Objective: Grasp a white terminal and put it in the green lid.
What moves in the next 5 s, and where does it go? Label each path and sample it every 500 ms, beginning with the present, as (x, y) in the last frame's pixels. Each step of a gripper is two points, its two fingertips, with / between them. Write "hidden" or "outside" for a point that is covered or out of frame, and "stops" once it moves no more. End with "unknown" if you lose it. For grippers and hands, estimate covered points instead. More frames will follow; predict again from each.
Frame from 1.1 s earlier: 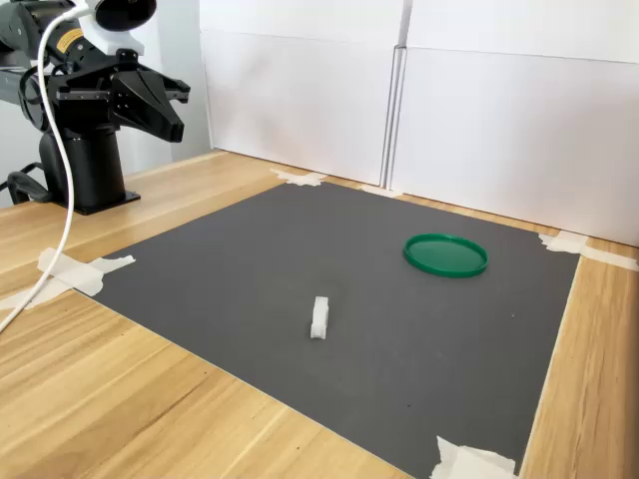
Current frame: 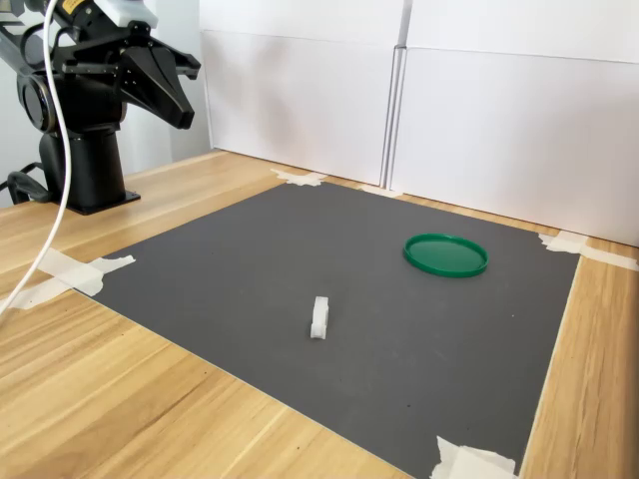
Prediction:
black robot gripper: (184, 122)/(190, 119) (230, 120)/(236, 117) (263, 122)/(269, 119) (274, 113)/(293, 107) (276, 102)/(302, 96) (280, 170)/(298, 153) (302, 227)/(309, 200) (326, 244)/(328, 216) (329, 269)/(331, 239) (323, 300)/(325, 268) (321, 321)/(324, 287)

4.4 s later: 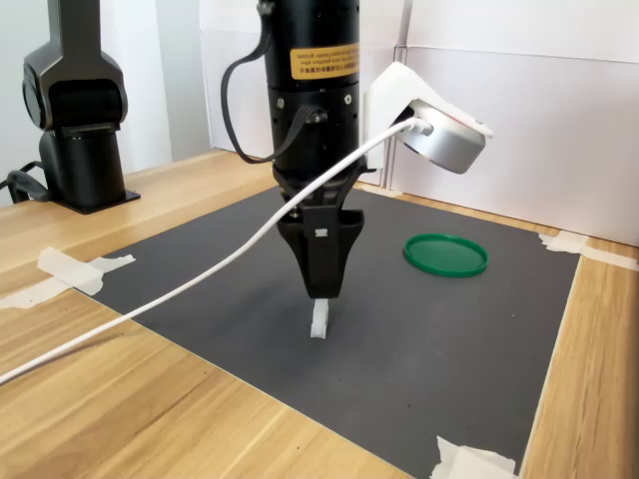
white terminal block: (319, 317) hidden hidden hidden (313, 314) (388, 227) (438, 207) (443, 229) (427, 251) (423, 255) (423, 255)
black robot gripper: (323, 296)/(326, 264) (322, 317)/(324, 284) (320, 337)/(323, 303) (319, 340)/(322, 310) (313, 332)/(317, 307) (395, 237)/(382, 223) (448, 215)/(427, 203) (453, 237)/(429, 225) (469, 176)/(439, 167) (389, 36)/(371, 31) outside

